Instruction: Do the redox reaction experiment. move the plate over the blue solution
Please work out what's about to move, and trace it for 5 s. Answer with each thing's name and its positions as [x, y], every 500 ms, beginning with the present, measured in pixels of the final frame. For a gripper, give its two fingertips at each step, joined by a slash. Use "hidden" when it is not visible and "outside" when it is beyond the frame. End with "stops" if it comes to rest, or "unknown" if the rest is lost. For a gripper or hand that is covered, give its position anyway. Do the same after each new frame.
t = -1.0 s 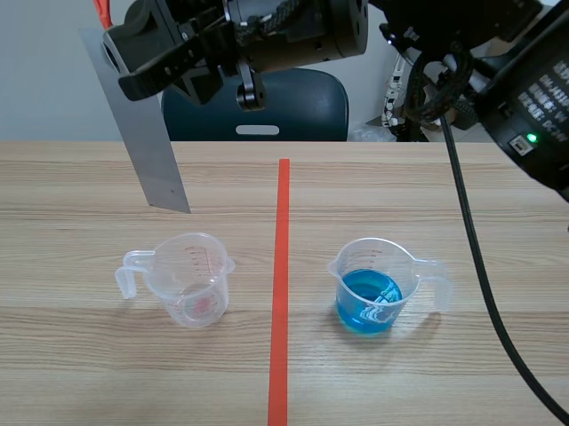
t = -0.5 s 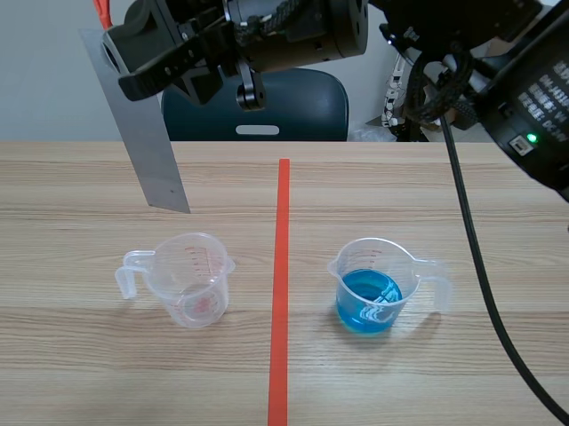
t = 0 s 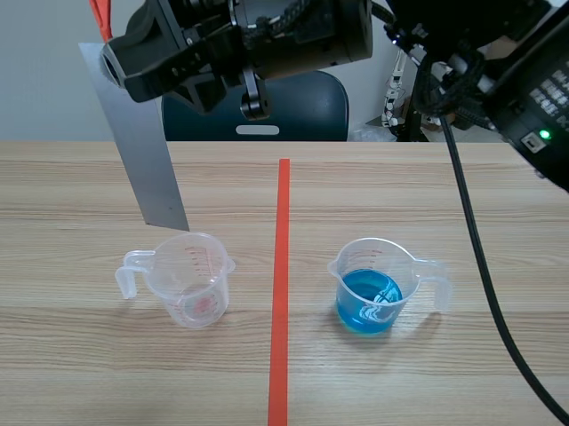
grey metal plate: [139, 132] [253, 137] [335, 140] [396, 135] [413, 124] [411, 122] [408, 117] [409, 109] [412, 125] [424, 129] [433, 127]
robot's left gripper: outside outside outside outside outside [78, 106]/[78, 106] [186, 146]/[186, 146] [239, 196]/[239, 196] [258, 204]/[258, 204] [275, 199]/[275, 199] [289, 205]/[289, 205]
robot's right gripper: [107, 78]/[109, 77] [237, 90]/[238, 89] [343, 93]/[344, 92] [395, 97]/[395, 96] [409, 87]/[409, 86] [409, 86]/[409, 85] [407, 78]/[407, 77] [402, 83]/[402, 82] [423, 93]/[423, 92] [446, 83]/[446, 82] [446, 90]/[446, 89]

